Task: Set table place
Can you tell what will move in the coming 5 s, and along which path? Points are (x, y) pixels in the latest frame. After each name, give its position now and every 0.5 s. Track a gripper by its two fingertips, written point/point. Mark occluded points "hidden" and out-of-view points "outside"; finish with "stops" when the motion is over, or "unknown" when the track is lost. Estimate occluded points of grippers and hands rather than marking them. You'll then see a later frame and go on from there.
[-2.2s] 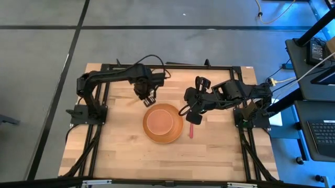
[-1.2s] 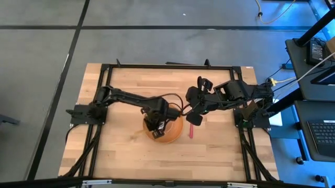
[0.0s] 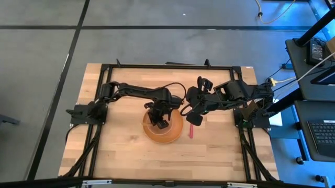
robot's left gripper: (152, 124)/(153, 125) (153, 122)/(154, 123) (155, 121)/(156, 123) (163, 116)/(164, 118) (161, 108)/(161, 108) (149, 113)/(149, 113) (148, 116)/(148, 116) (144, 118)/(144, 118) (148, 121)/(148, 121) (149, 120)/(149, 120) (152, 121)/(152, 121)

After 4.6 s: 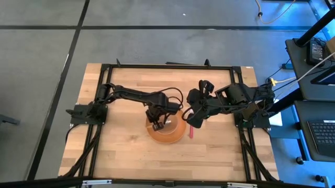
robot's left gripper: (150, 120)/(150, 120) (152, 121)/(152, 121) (150, 118)/(150, 118) (151, 94)/(151, 94) (129, 74)/(129, 74) (121, 71)/(121, 71) (110, 62)/(110, 62) (113, 68)/(113, 68) (112, 76)/(112, 76) (118, 94)/(118, 94) (119, 96)/(119, 96)
robot's right gripper: (188, 103)/(188, 102) (188, 103)/(188, 102) (188, 103)/(188, 102) (188, 106)/(188, 106) (201, 97)/(201, 96) (221, 88)/(221, 87) (205, 90)/(205, 90) (204, 87)/(204, 86) (203, 91)/(203, 90) (204, 99)/(204, 99) (204, 100)/(204, 100)

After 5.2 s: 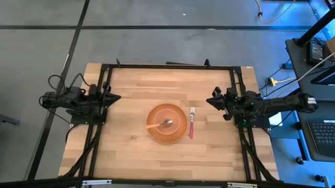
robot's left gripper: (122, 98)/(122, 98) (128, 103)/(128, 103) (128, 104)/(128, 104) stops
robot's right gripper: (207, 100)/(207, 100) (206, 97)/(206, 97) (203, 101)/(203, 101) (203, 108)/(203, 107) (203, 109)/(203, 109) (210, 107)/(210, 106) (213, 109)/(212, 109) (211, 112)/(211, 111) stops

